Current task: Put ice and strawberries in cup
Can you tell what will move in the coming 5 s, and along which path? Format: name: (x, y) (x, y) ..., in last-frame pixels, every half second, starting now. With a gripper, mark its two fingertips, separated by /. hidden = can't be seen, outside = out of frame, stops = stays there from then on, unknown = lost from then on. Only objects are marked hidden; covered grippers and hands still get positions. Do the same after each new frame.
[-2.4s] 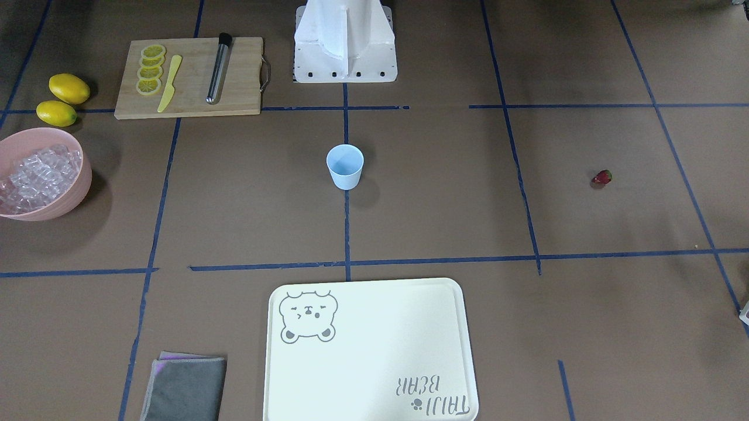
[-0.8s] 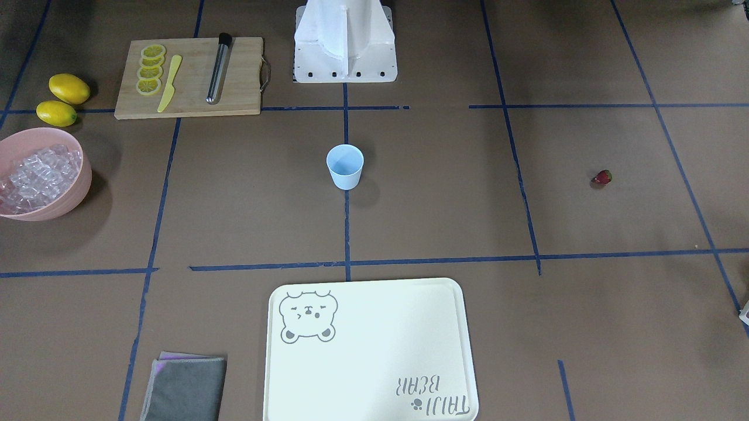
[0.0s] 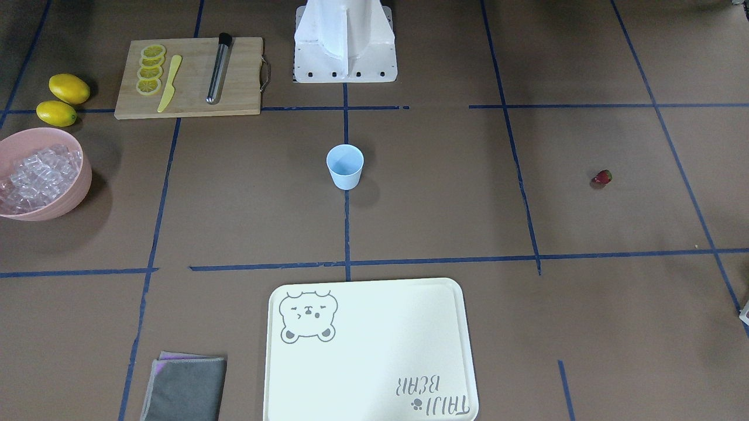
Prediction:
black two-finger gripper: outside outside outside outside (0, 187)/(8, 180) (7, 186)/(16, 180) (16, 185)/(25, 179) (23, 185)/(32, 179) stops

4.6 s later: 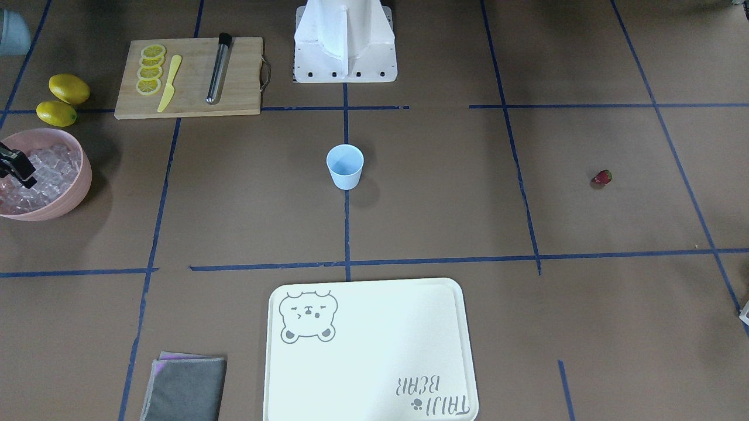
clear ice cube: (22, 179) (20, 180) (18, 179) (17, 173) (22, 167) (100, 158) (178, 149) (244, 143) (280, 145) (315, 147) (344, 149)
black two-finger gripper: (26, 187)/(35, 181) (20, 186)/(30, 180) (15, 184)/(27, 177) (12, 178)/(27, 171) (15, 171)/(33, 164) (93, 163)/(110, 157) (171, 155)/(188, 150) (237, 150)/(254, 146) (272, 151)/(290, 148) (308, 152)/(325, 150) (334, 154)/(352, 152)

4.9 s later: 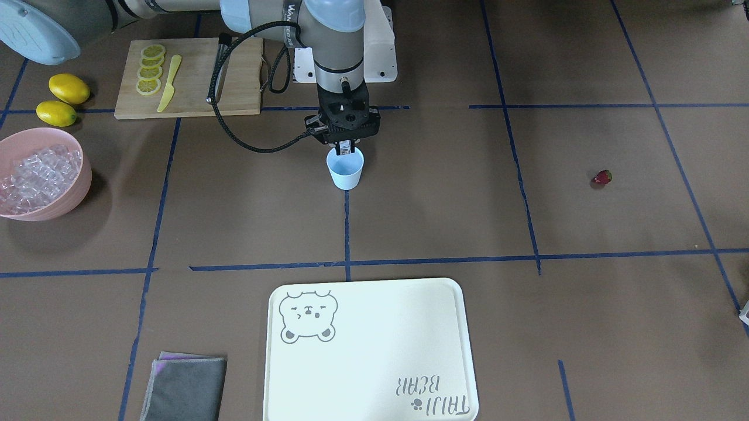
black two-finger gripper: (337, 153)/(353, 152) (319, 157)/(348, 154) (300, 161)/(343, 155) (263, 164)/(316, 155) (150, 166)/(203, 147) (38, 168)/(90, 139) (1, 172)/(49, 143) (0, 177)/(42, 153) (13, 184)/(55, 156) (22, 185)/(58, 160) (23, 185)/(55, 165)

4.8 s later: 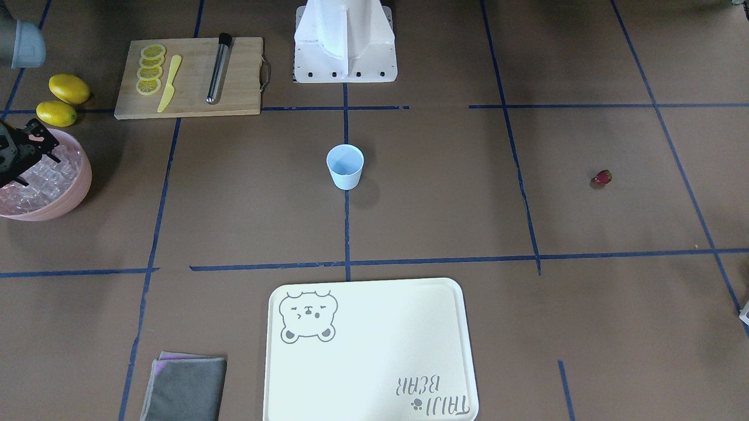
clear ice cube: (27, 187) (23, 186) (20, 185) (17, 184) (117, 178) (212, 173) (263, 170) (313, 168) (342, 167) hidden hidden
black two-finger gripper: (26, 185)/(60, 161) (20, 186)/(49, 169) (14, 188)/(38, 176) (9, 189)/(28, 183) (110, 184)/(127, 179) (205, 176)/(222, 172) (251, 166)/(269, 163) (297, 156)/(317, 154) (318, 149)/(348, 147) (305, 149)/(354, 144) (203, 160)/(256, 148)

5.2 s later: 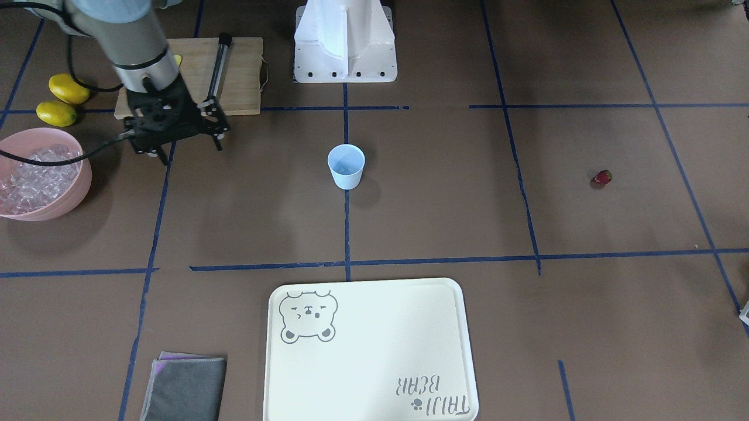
clear ice cube: (33, 164) (33, 164) (33, 164) (33, 164) (33, 164) (33, 164) (33, 164) (33, 163) (34, 161) (35, 161) (64, 174)
black two-finger gripper: (165, 164)/(220, 150) (73, 167)/(131, 148) (9, 170)/(67, 148) (4, 174)/(55, 154) (0, 178)/(45, 160) (2, 175)/(49, 157) (3, 172)/(53, 154) (10, 170)/(51, 155) (18, 168)/(48, 157) (27, 166)/(47, 160) (56, 180)/(76, 175)

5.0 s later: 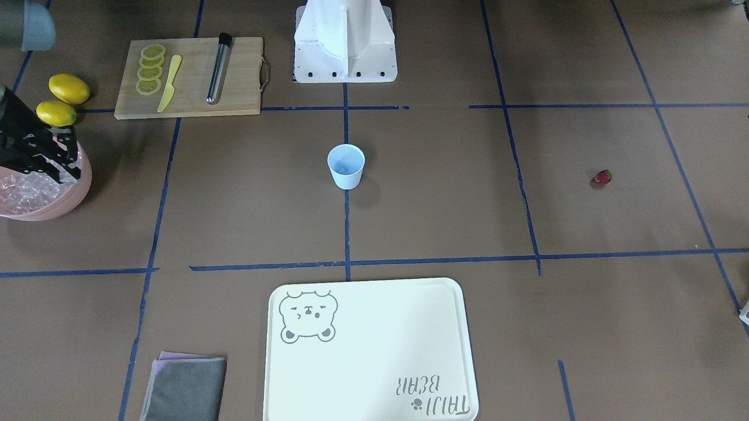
clear ice cube: (67, 175) (177, 167) (287, 158) (344, 153) (343, 153) hidden hidden hidden hidden hidden hidden
black two-finger gripper: (58, 181)/(78, 177) (169, 172)/(188, 170) (279, 164)/(297, 163) (336, 159)/(354, 159) (333, 160)/(354, 160) (320, 156)/(361, 153) (289, 167)/(339, 161) outside outside outside outside

